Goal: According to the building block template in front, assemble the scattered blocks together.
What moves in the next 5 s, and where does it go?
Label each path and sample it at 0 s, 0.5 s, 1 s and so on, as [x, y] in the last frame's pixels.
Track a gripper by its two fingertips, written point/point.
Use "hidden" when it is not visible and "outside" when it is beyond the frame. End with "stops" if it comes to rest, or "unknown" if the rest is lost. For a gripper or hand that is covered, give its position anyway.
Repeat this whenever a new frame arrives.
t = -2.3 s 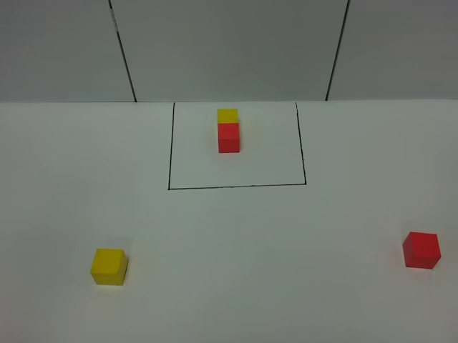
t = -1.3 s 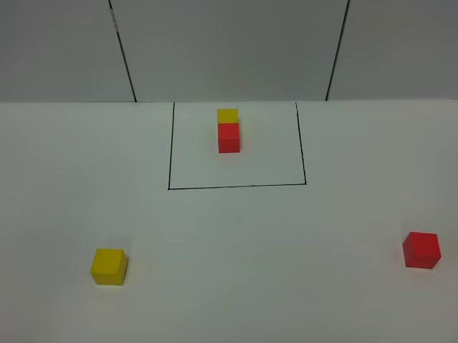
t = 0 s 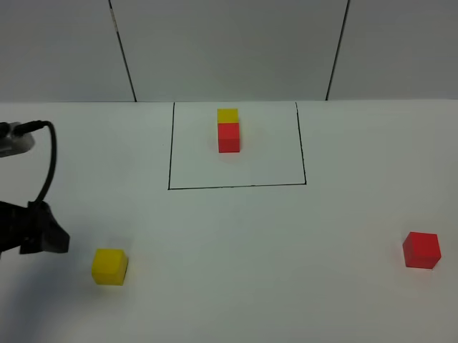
yellow cube: [110, 267] [110, 267] [110, 267] [110, 267] [110, 255] hidden [208, 193] [226, 207] [230, 212] stops
left gripper: [0, 257]/[63, 251] [45, 257]/[108, 255] [70, 263]/[128, 263] [78, 273]/[128, 274] [87, 264]/[125, 266] [119, 220]/[144, 227] [188, 193]/[194, 215] [222, 202]/[222, 228] [226, 207]/[226, 234] [226, 208]/[226, 235] [227, 196]/[226, 231]

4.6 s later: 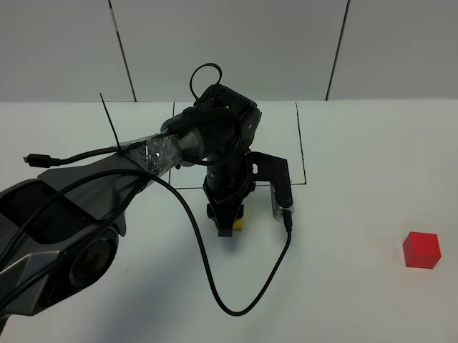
left gripper: [225, 208]/[225, 235] [227, 193]/[226, 230] [206, 169]/[214, 202] [145, 136]/[172, 156] [31, 111]/[81, 124] outside outside outside outside outside outside

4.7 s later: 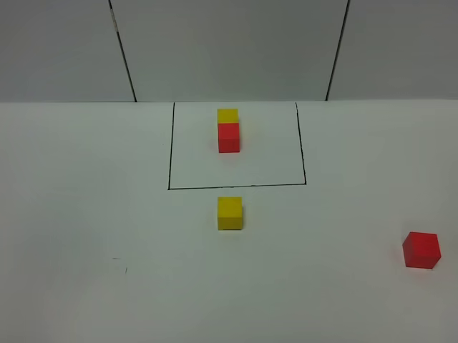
right gripper: outside outside outside outside outside outside outside [395, 248]/[457, 249] [387, 246]/[452, 249] [400, 251]/[452, 256] [415, 249]/[448, 245]

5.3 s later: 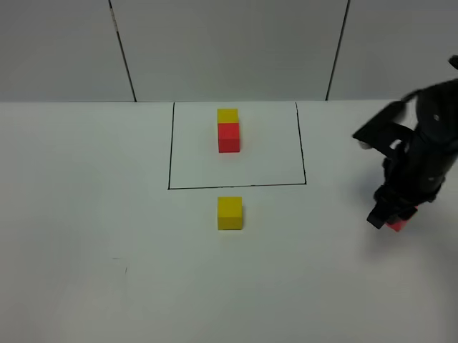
red cube: [398, 214] [312, 196] [281, 205] [266, 210] [256, 214] stops
right gripper: [376, 226]/[405, 212] [322, 218]/[319, 191] [291, 223]/[288, 198] [277, 228]/[274, 203] [269, 232]/[266, 206] [270, 232]/[266, 207] [264, 229]/[262, 193] [278, 177]/[294, 149] [339, 138]/[382, 120] [354, 151]/[397, 129] [321, 175]/[345, 146]

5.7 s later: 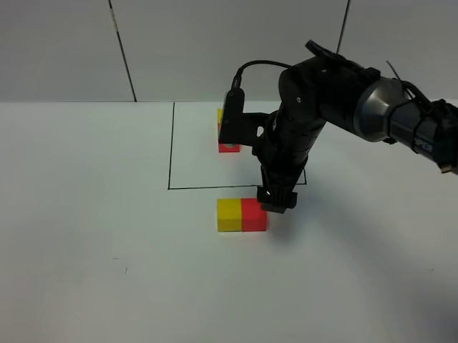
yellow cube: [230, 215] [230, 215] [229, 214] [228, 211] hidden hidden hidden hidden hidden [249, 215] [249, 215]
red cube: [254, 214] [254, 214] [254, 215] [253, 216] [251, 210] [249, 218] [251, 231] [251, 235] stops
right gripper: [273, 211]/[271, 169] [257, 230]/[256, 187] [242, 243]/[244, 201] [235, 239]/[245, 206] [232, 211]/[262, 201] [232, 213]/[265, 213] [235, 225]/[267, 225] [230, 227]/[268, 227] [220, 220]/[274, 219] [231, 206]/[296, 207] [320, 169]/[387, 177]

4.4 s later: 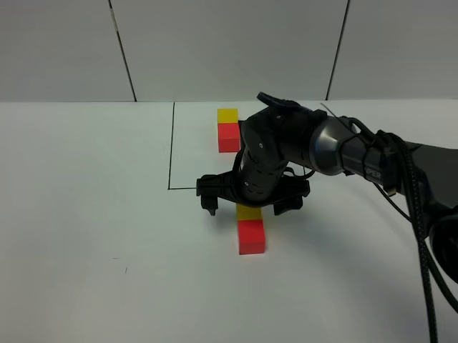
right gripper: [213, 214]/[278, 213] [302, 177]/[369, 183] [391, 149]/[435, 160] [440, 139]/[457, 150] outside outside outside outside outside outside outside

